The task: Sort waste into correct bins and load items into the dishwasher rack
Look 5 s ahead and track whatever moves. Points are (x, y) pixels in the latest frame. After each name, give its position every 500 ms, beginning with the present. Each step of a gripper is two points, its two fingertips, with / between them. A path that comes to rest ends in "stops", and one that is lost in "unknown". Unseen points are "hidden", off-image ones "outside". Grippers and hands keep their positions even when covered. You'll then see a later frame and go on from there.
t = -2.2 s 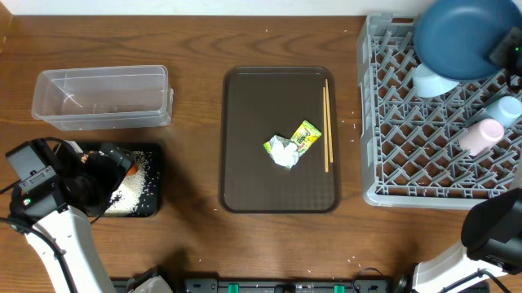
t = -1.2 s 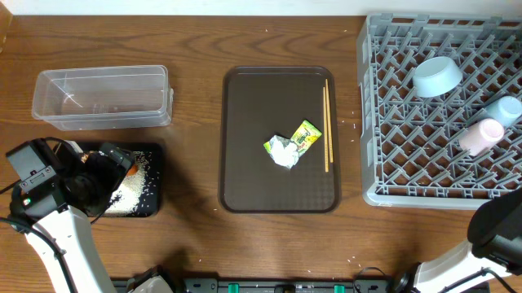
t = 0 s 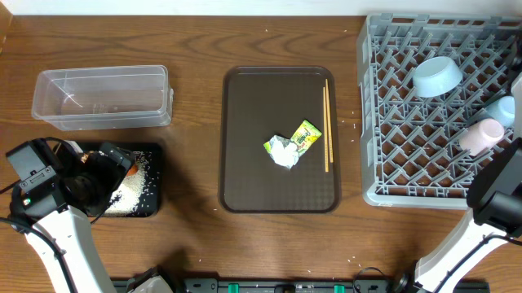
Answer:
dark blue plate: hidden hidden hidden hidden hidden hidden hidden (511, 52) (494, 51) (481, 53) (478, 54)
right gripper: outside outside outside outside outside outside outside (502, 50)/(509, 50) (487, 53)/(502, 53) (448, 47)/(485, 47) (388, 31)/(430, 29)

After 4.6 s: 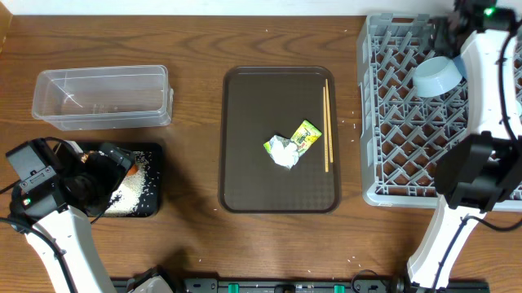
left gripper: (90, 153)/(129, 169) (90, 153)/(129, 169) (90, 153)/(129, 169) (90, 153)/(129, 169) (90, 153)/(129, 169) (90, 153)/(129, 169) (109, 149)/(148, 163) (132, 143)/(173, 156) (194, 160)/(237, 164) (237, 166)/(281, 167) (243, 163)/(287, 164)
right gripper: (439, 46)/(481, 46) (375, 28)/(418, 24) (265, 107)/(308, 96) (261, 116)/(305, 107) (391, 68)/(434, 75) (430, 70)/(468, 86) (437, 70)/(475, 88) stops

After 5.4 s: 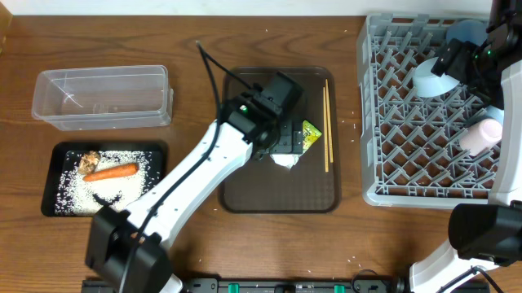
crumpled white napkin: (284, 154) (284, 154) (284, 154) (284, 154) hidden hidden (279, 160) hidden hidden (121, 102) (122, 107)
yellow-green foil wrapper: (294, 142) (294, 142) (294, 142) (294, 142) hidden hidden hidden (272, 159) stops
left gripper: (258, 146)/(299, 146) (262, 149)/(302, 149) (266, 152)/(305, 151) (271, 155)/(308, 153) (276, 158)/(299, 158) (279, 160)/(293, 160) (269, 150)/(282, 152) (243, 124)/(255, 128) (130, 88)/(141, 92) (91, 78)/(118, 90) (88, 77)/(129, 93)

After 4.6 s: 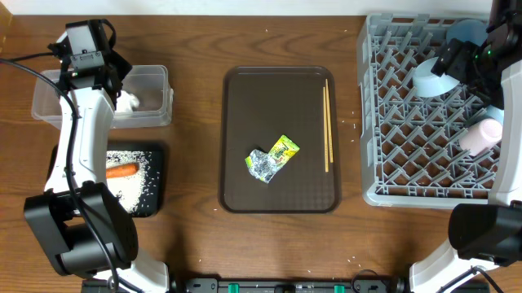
yellow-green foil wrapper: (272, 159) (272, 159) (272, 159) (272, 159) (272, 159) (272, 157) (255, 139) (172, 80) (88, 50) (92, 58) hidden
left gripper: (88, 78)/(119, 91) (101, 81)/(141, 97) (158, 108)/(199, 118) (199, 142)/(239, 148) (227, 164)/(265, 166) (238, 164)/(260, 165) (235, 151)/(241, 153) (168, 105)/(174, 107) (106, 73)/(111, 70) (108, 84)/(118, 75) (107, 94)/(132, 78)

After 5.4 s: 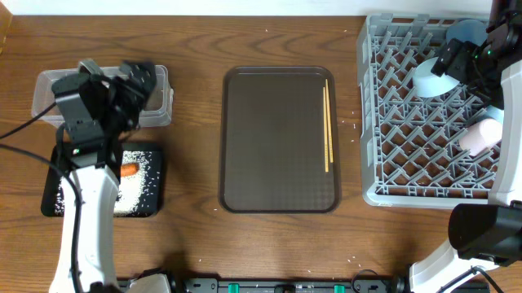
wooden chopstick: (325, 129) (325, 129) (325, 129) (325, 129) (325, 129) (325, 129) (325, 129) (322, 130) (319, 130) (316, 131) (298, 133)
wooden chopstick: (329, 120) (329, 120) (329, 120) (329, 120) (329, 120) (329, 120) (329, 120) (326, 121) (322, 122) (319, 122) (311, 124)
left gripper: (113, 94)/(148, 80) (92, 116)/(126, 114) (71, 137)/(104, 148) (69, 140)/(101, 153) stops
right gripper: (437, 70)/(475, 88) (437, 67)/(475, 87) (436, 65)/(476, 86) (371, 60)/(416, 80) (284, 89)/(335, 91) (282, 104)/(331, 103) (283, 125)/(330, 122) (283, 126)/(328, 123) stops

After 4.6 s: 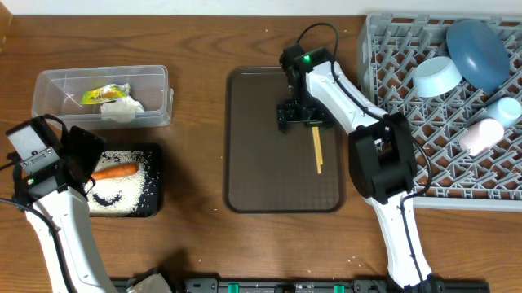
wooden chopstick: (314, 131) (294, 133) (297, 133) (296, 133) (295, 133) (284, 135) (287, 138) (321, 106) (353, 83) (383, 67) (385, 62)
right gripper: (282, 128)/(321, 124) (283, 124)/(326, 120) (255, 137)/(299, 127) (260, 136)/(302, 127) (265, 136)/(302, 129) (276, 135)/(289, 133) (283, 135)/(290, 134) (318, 100)/(324, 99) (350, 78)/(356, 78) (380, 65)/(386, 65) (382, 63)/(388, 63)

